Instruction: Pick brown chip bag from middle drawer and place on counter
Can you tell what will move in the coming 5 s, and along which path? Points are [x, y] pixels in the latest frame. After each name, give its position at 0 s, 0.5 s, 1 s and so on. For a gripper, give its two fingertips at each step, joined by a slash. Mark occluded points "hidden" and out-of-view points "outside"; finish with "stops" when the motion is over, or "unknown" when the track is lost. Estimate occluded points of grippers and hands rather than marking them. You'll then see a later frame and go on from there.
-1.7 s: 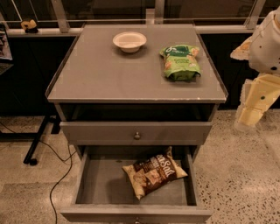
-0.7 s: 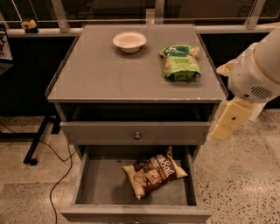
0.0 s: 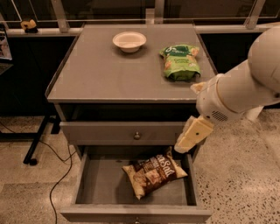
robot gripper: [178, 151]/[191, 87] [169, 155]/[180, 96] [162, 162]/[174, 107] [155, 171]/[171, 120] [149, 180]/[168, 132] [150, 184]/[165, 140] [149, 187]/[164, 144] [148, 189]/[163, 148] [145, 191]/[160, 153] [143, 193]/[157, 157] [142, 192]/[157, 157]

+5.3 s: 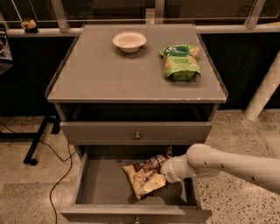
robot gripper: [141, 192]/[157, 157] [144, 187]/[157, 156] [145, 183]/[157, 156] [146, 181]/[158, 156] [149, 175]/[158, 154] [148, 176]/[157, 155] [145, 178]/[153, 156] [145, 177]/[153, 157] [146, 175]/[151, 160] [147, 173]/[150, 164] [147, 172]/[149, 166]

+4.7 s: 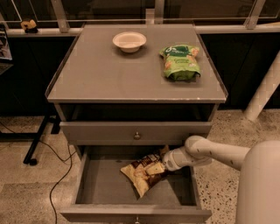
brown chip bag: [150, 170] [150, 171] [151, 171] [151, 174] [151, 180] [151, 178] [149, 171] [150, 173] [148, 172] [145, 167] [142, 156]
robot gripper: [147, 172]/[149, 166] [147, 172]/[149, 166] [149, 172]/[151, 166] [151, 173]/[152, 168] [153, 178]/[154, 174] [155, 175]/[156, 171] [155, 166]/[156, 162] [155, 165]/[156, 161] [153, 163]/[154, 159] [150, 158]/[151, 154] [147, 146]/[147, 141]

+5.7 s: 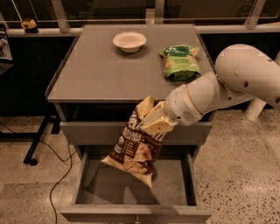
brown chip bag: [137, 141] [127, 130] [118, 114] [110, 95] [104, 77] [107, 72] [108, 70] [106, 63] [101, 58] [96, 55] [96, 53]
robot gripper: [141, 129]/[142, 124] [133, 118]/[133, 112] [122, 100]/[122, 94] [112, 79]/[112, 73] [105, 59]/[105, 53] [106, 53]/[107, 48] [108, 52]/[108, 46] [104, 45]/[105, 39] [99, 38]/[99, 33] [94, 33]/[95, 28] [93, 32]/[94, 27]

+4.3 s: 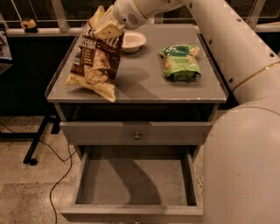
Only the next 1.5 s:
brown chip bag: [97, 56] [96, 54] [98, 54] [106, 63]
robot gripper: [94, 34]/[95, 29] [93, 32]/[94, 28] [93, 33]/[93, 28] [97, 49]/[101, 9]

